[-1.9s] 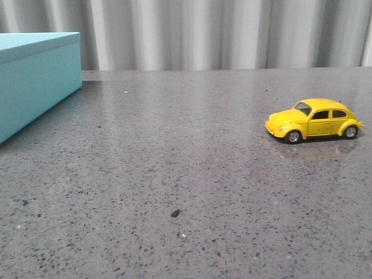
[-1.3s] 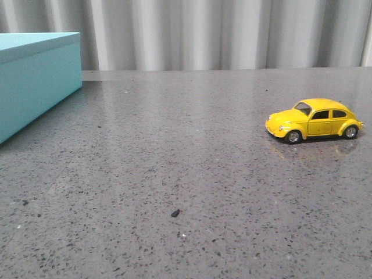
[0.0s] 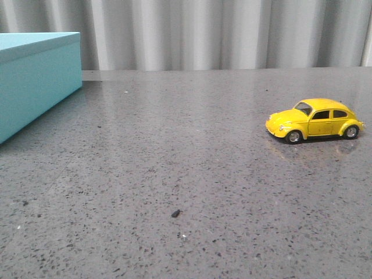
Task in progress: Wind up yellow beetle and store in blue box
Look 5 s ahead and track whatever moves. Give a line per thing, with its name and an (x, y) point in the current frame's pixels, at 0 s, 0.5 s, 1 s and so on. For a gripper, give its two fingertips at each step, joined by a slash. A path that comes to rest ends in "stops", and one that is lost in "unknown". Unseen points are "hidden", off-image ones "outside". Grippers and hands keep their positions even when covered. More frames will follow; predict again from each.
robot's right gripper: outside outside outside outside outside (308, 76)/(308, 76) (297, 90)/(297, 90) (298, 94)/(298, 94) (298, 96)/(298, 96) (297, 96)/(297, 96) (301, 97)/(301, 97)

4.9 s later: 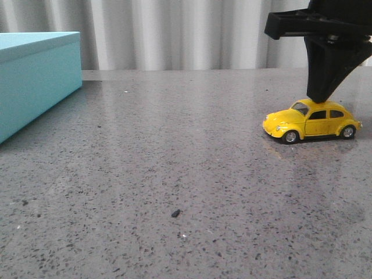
yellow toy beetle car: (312, 121) (349, 118) (276, 124) (163, 133) (37, 142) stops
robot's left gripper: outside outside outside outside outside outside outside outside outside (49, 68)/(45, 85) (61, 96)/(53, 117)
robot's right gripper: (299, 97)/(299, 97) (327, 97)/(327, 97) (367, 100)/(367, 100) (370, 55)/(370, 55) (363, 53)/(363, 53) (357, 4)/(357, 4) outside outside stops

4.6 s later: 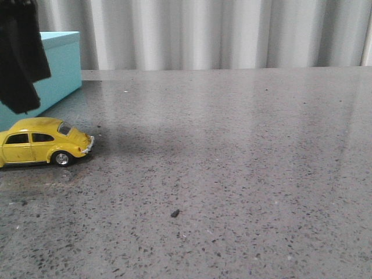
robot's left gripper: (53, 79)/(47, 98) (60, 96)/(52, 117) (65, 110)/(57, 131) (67, 124)/(60, 143) (71, 116)/(66, 129) outside outside outside outside outside outside

